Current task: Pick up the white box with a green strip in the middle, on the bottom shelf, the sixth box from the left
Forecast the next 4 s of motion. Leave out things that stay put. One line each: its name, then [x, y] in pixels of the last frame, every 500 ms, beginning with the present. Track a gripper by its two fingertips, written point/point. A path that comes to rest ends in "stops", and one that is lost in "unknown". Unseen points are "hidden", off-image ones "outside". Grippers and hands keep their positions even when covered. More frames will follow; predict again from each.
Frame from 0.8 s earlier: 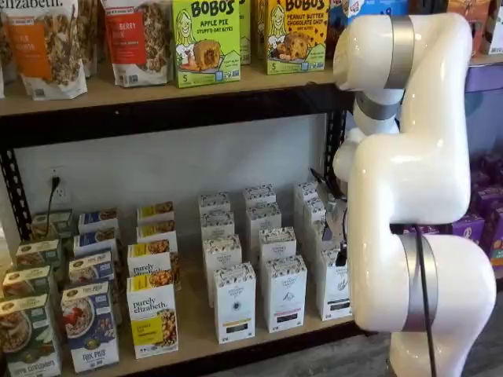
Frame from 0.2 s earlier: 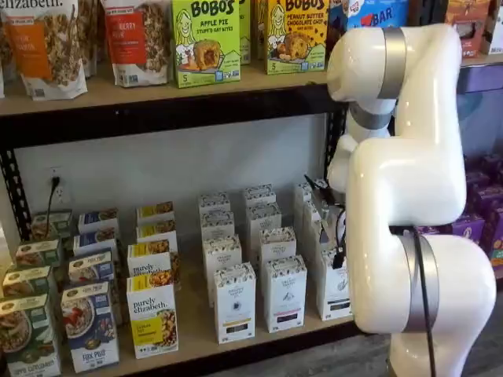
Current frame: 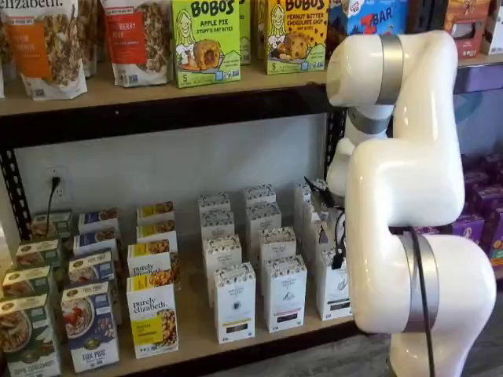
robot gripper: [322, 243]/[361, 238] [322, 248]/[359, 243] [322, 256]/[359, 250] [321, 260]/[357, 255] stops

